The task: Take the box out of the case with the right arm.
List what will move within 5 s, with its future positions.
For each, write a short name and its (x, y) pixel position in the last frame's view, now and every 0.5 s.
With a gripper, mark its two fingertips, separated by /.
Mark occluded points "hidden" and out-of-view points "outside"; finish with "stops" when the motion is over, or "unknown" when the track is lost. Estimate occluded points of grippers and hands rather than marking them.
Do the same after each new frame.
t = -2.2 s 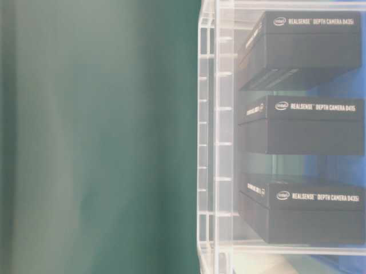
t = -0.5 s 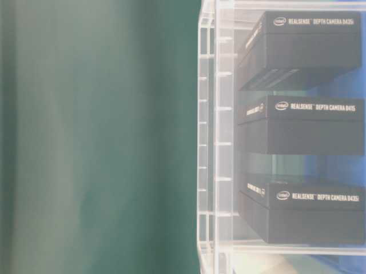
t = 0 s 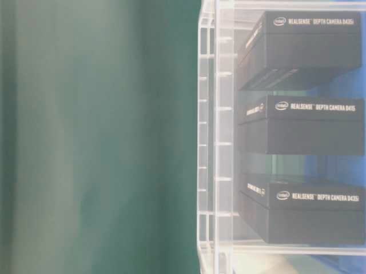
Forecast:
robot's right gripper: outside outside outside outside outside outside outside outside (154, 24)/outside (158, 147)/(166, 82) (163, 172)/(171, 106)

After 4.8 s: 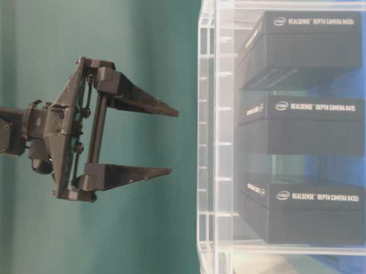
black RealSense D415 box: (299, 126) (299, 126) (299, 126) (299, 126) (299, 126) (299, 126) (299, 126) (299, 126) (299, 126) (299, 127) (291, 127)
robot's right gripper: (160, 174)/(169, 109) (163, 171)/(171, 106) (167, 170)/(173, 104) (168, 169)/(174, 103) (168, 168)/(174, 103) (168, 168)/(174, 103) (191, 161)/(194, 97) (243, 159)/(250, 95) (276, 168)/(284, 102) (280, 165)/(287, 106) (282, 158)/(288, 109)

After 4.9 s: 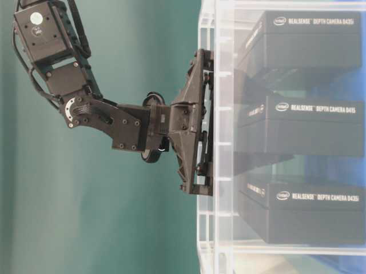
black RealSense D415 box: (299, 127) (239, 125) (152, 121) (103, 121) (101, 118) (101, 118) (101, 118) (101, 118) (98, 119) (83, 114) (58, 84)
robot's right gripper: (282, 160)/(288, 110) (249, 157)/(251, 108) (151, 150)/(154, 103) (102, 149)/(106, 101) (100, 147)/(104, 99) (100, 147)/(104, 99) (100, 147)/(104, 99) (100, 147)/(104, 99) (99, 148)/(103, 100) (83, 155)/(90, 99) (65, 131)/(70, 61)

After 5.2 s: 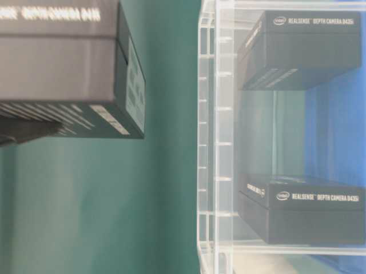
black RealSense D415 box: (49, 68) (40, 40) (179, 48) (319, 55) (353, 66) (359, 78) (361, 83) stops
robot's right gripper: (49, 125)/(56, 46) (44, 107)/(49, 23) (113, 114)/(112, 30) (274, 129)/(280, 41) outside outside (341, 130)/(359, 2) (171, 126)/(181, 8) (159, 84)/outside outside outside

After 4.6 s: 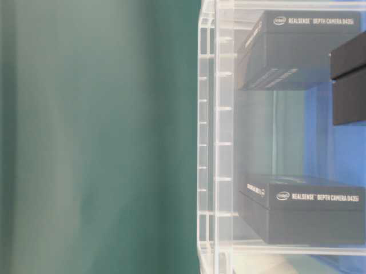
robot's right gripper: outside outside outside outside outside outside (146, 92)/(157, 34) (148, 200)/(164, 139) (158, 229)/(176, 162) (163, 237)/(183, 170) (164, 239)/(184, 171)

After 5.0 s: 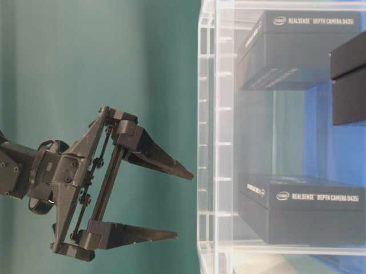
black RealSense D435i box: (300, 209) (300, 209) (300, 209) (300, 209) (300, 209) (300, 209) (300, 210) (300, 210) (299, 207) (299, 204) (228, 195)
robot's right gripper: (164, 239)/(184, 172) (164, 239)/(184, 171) (163, 239)/(184, 172) (163, 238)/(184, 172) (178, 234)/(196, 167) (233, 235)/(248, 169) (264, 239)/(277, 173) (272, 239)/(285, 174) (277, 234)/(287, 181) (272, 233)/(281, 183) (221, 223)/(232, 174)

